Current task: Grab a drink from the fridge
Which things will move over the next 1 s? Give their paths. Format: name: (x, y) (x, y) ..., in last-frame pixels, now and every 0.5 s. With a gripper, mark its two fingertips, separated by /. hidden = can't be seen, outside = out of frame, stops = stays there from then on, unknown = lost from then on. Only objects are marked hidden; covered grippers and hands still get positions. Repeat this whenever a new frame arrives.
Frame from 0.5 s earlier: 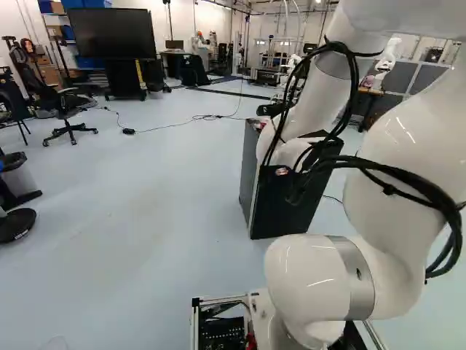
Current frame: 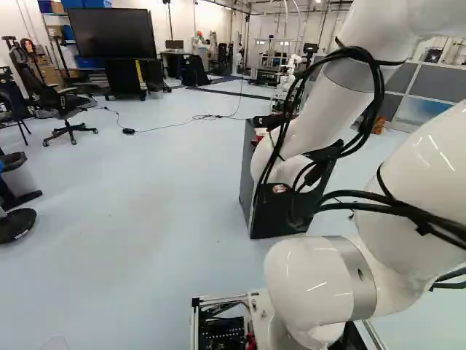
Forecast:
robot's right gripper: (252, 143)/(264, 142) (250, 152)/(262, 152) (250, 156)/(262, 155)

